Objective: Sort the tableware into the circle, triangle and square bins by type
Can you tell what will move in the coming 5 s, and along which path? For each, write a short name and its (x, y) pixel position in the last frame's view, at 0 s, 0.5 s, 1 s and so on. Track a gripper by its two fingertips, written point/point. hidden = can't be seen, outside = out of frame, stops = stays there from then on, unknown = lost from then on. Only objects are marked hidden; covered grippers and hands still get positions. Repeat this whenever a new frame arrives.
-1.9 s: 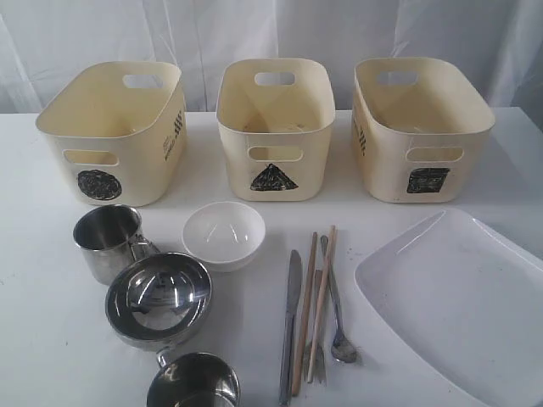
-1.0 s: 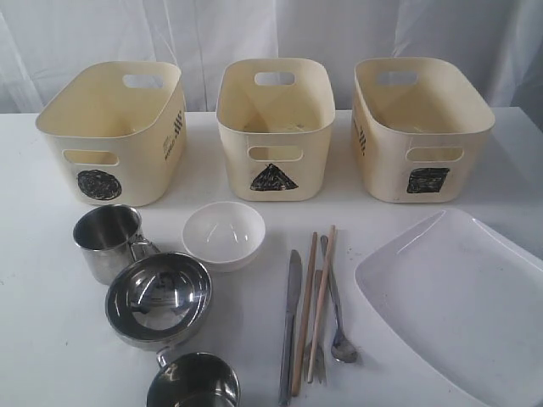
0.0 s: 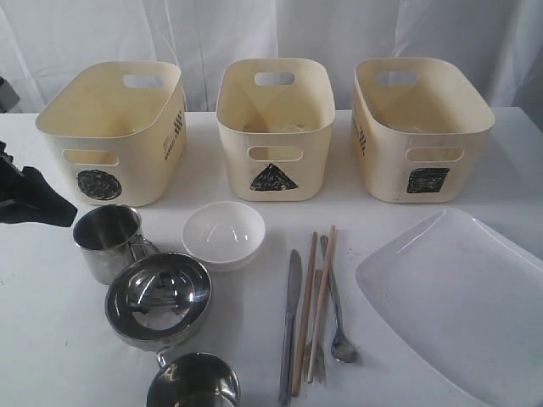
steel mug: (111, 243) (111, 243) (110, 243) (110, 240) (110, 236) (110, 231) (94, 176) (75, 91) (85, 65) (109, 76) (124, 98)
steel bowl: (159, 301) (159, 301) (159, 301) (154, 315) (148, 332) (142, 349) stops
steel mug: (193, 393) (193, 393) (193, 393) (194, 396) (195, 401) (196, 405) stops
robot's left gripper: (41, 167)/(75, 171) (44, 162)/(82, 172) (96, 158)/(130, 172) (93, 161)/(127, 176) (107, 182)/(124, 189) (106, 164)/(112, 166) (81, 112)/(87, 114) outside outside outside (120, 15)/(125, 17)

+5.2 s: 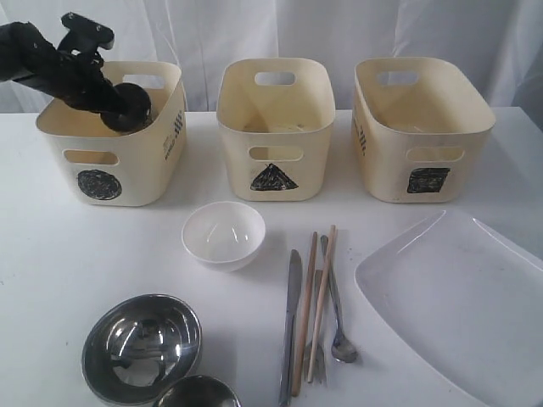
robot's left gripper: (128, 40)/(133, 42) (119, 40)/(144, 47) outside (64, 8)/(88, 11) (44, 102)/(70, 104) (75, 218)/(104, 221) (75, 210)/(113, 214) (75, 242)/(113, 245) (85, 254)/(122, 259) (98, 271)/(132, 281) (111, 274)/(143, 288)

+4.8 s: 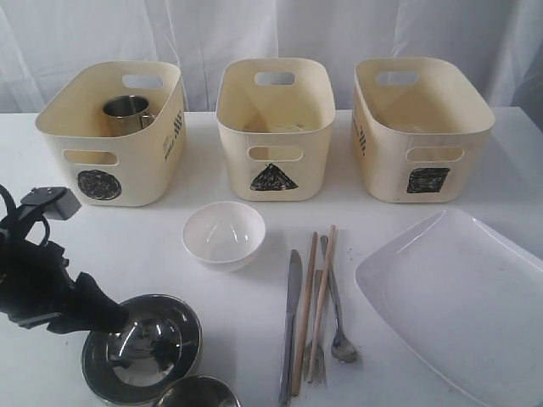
steel bowl: (142, 349) (144, 351) (144, 351) (144, 351) (129, 226) (113, 116) (109, 77) (122, 110) (121, 133) (120, 152) (120, 152)
robot's left gripper: (100, 274)/(132, 285) (109, 271)/(141, 287) (111, 278)/(143, 294) (119, 283)/(137, 291) (120, 202)/(128, 205) (47, 1)/(57, 4) (88, 7)/(96, 9) (106, 37)/(113, 40) (106, 47)/(117, 51) (97, 23)/(116, 28) (118, 15)/(131, 17)

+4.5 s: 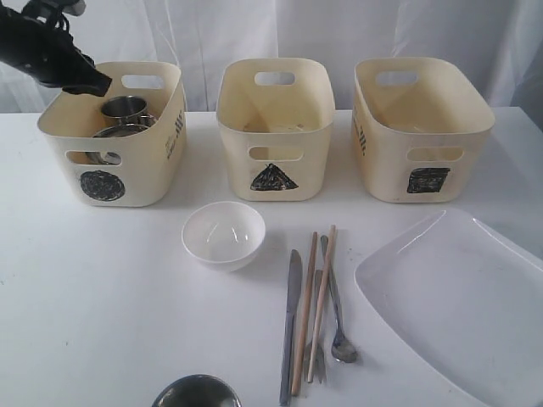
robot's left gripper: (97, 23)/(116, 28) (118, 15)/(131, 17) (152, 118)/(164, 122) (162, 163)/(176, 168) (176, 154)/(193, 162) (192, 155)/(228, 163) (192, 162)/(228, 168) (187, 161)/(233, 168) (191, 180)/(237, 186) (191, 183)/(234, 189) (202, 183)/(222, 186)

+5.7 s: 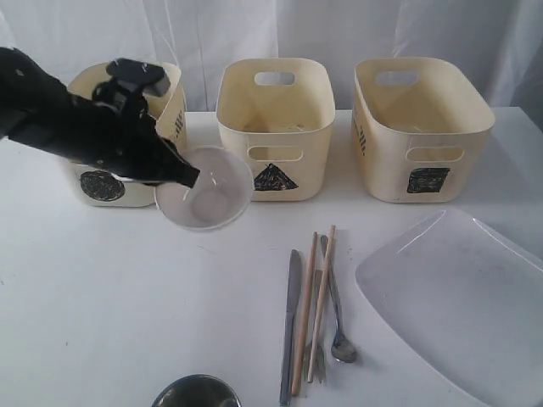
white bowl: (204, 188) (133, 74) (108, 72) (115, 99) (115, 146) stops
robot's left gripper: (194, 114)/(202, 116) outside outside (89, 30)/(99, 31) (83, 24)/(116, 21) (130, 58)/(166, 62) (119, 199)/(155, 212) (173, 224)/(220, 245) (171, 281)/(221, 311) (174, 301)/(223, 336) (182, 306)/(230, 340)

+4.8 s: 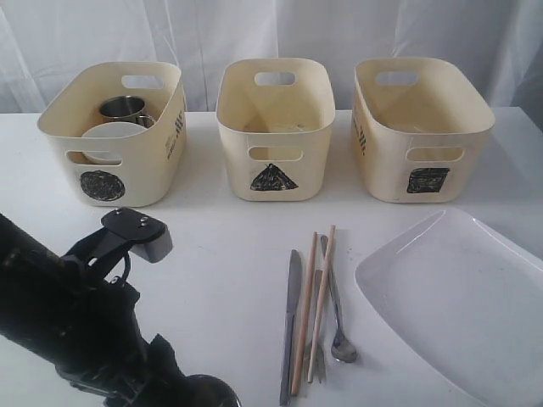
steel mug: (196, 405) (196, 405) (196, 405) (196, 405) (194, 405) (179, 365) (154, 210) (136, 168) (118, 125) (112, 112) (117, 125)
robot's left gripper: (180, 303)/(228, 337) (181, 308)/(229, 343) (185, 331)/(232, 375) (186, 338)/(234, 379) (192, 336)/(235, 372) (212, 338)/(218, 343) (101, 60)/(109, 63) outside (84, 1)/(91, 3) (105, 39)/(111, 41) (94, 37)/(122, 46)

